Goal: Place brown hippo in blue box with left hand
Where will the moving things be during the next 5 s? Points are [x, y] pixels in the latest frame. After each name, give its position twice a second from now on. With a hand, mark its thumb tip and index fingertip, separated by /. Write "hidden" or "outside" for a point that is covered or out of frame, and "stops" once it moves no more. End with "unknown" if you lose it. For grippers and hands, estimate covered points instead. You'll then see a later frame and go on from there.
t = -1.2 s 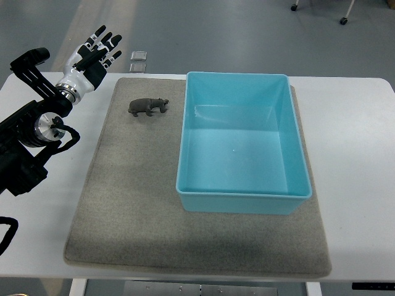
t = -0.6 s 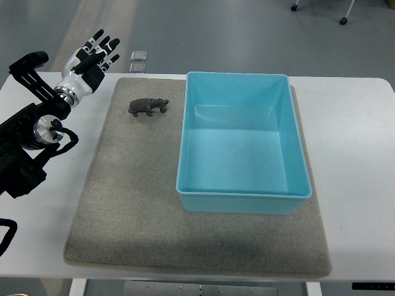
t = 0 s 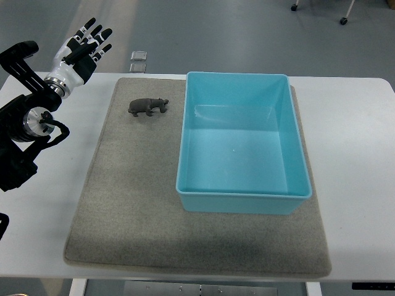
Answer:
brown toy hippo: [148, 106] [148, 106] [148, 106] [148, 106] [148, 106] [148, 106] [148, 106] [148, 106] [150, 104] [151, 102] [150, 97]
left robot hand: [110, 31]/[94, 19] [110, 30]/[93, 18] [111, 27]/[92, 12] [130, 55]/[117, 24] [142, 90]/[139, 50] [142, 112]/[148, 71] [142, 113]/[151, 76] [143, 112]/[152, 78] [146, 111]/[154, 86] [146, 108]/[151, 94] [145, 103]/[151, 90]

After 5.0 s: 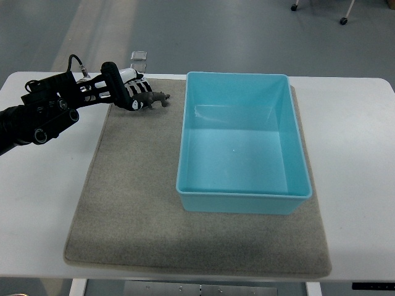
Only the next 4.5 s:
brown toy hippo: [150, 99] [168, 68] [214, 72] [250, 119] [252, 149] [250, 150] [249, 146] stops
left robot hand: [145, 105]/[151, 92] [161, 74]/[168, 60] [206, 78]/[215, 63] [241, 123]/[253, 110] [243, 151]/[256, 141] [241, 154]/[257, 135] [241, 139]/[260, 90] [224, 75]/[219, 28] [162, 35]/[143, 15] [123, 28]/[101, 21]

